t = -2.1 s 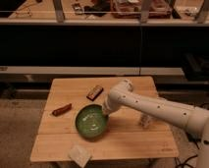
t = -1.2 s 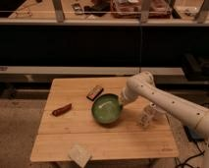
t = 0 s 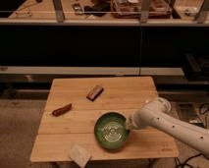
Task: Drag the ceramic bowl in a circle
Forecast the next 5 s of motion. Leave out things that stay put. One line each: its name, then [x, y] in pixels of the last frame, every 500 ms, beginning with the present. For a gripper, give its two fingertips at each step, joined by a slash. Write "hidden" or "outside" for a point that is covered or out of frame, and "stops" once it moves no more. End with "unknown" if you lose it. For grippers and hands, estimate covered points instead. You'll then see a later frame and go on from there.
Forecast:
green ceramic bowl: [112, 131] [101, 132] [93, 125] [97, 117] [111, 112] [117, 122] [112, 132] [99, 133] [99, 124] [104, 113] [117, 116]
clear plastic bottle: [147, 116] [148, 116] [148, 117] [148, 116] [147, 115] [149, 118] [150, 121] stops
robot's right gripper: [128, 126]/[126, 126] [116, 126]/[115, 126] [105, 117]/[104, 118] [110, 107]/[109, 107] [125, 107]/[124, 107] [132, 118]/[131, 118] [129, 128]/[127, 128] [114, 126]/[113, 126] [107, 115]/[106, 115] [118, 106]/[117, 106] [132, 112]/[130, 112]

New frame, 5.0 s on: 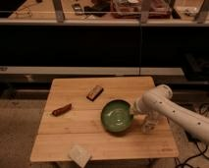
green ceramic bowl: [117, 116] [116, 129] [106, 132] [99, 126] [105, 115] [115, 116] [119, 125] [109, 138] [94, 135] [93, 122] [102, 114]
clear plastic bottle: [151, 122] [151, 120] [149, 120] [145, 115] [143, 112] [144, 112] stops
robot's right gripper: [132, 112]/[130, 112] [132, 125]/[130, 125] [121, 131]/[120, 131] [113, 118]/[112, 118] [117, 106]/[116, 107] [131, 110]/[130, 110] [137, 122]/[136, 122] [125, 133]/[124, 133] [109, 126]/[108, 126] [105, 111]/[104, 112] [116, 105]/[115, 105]

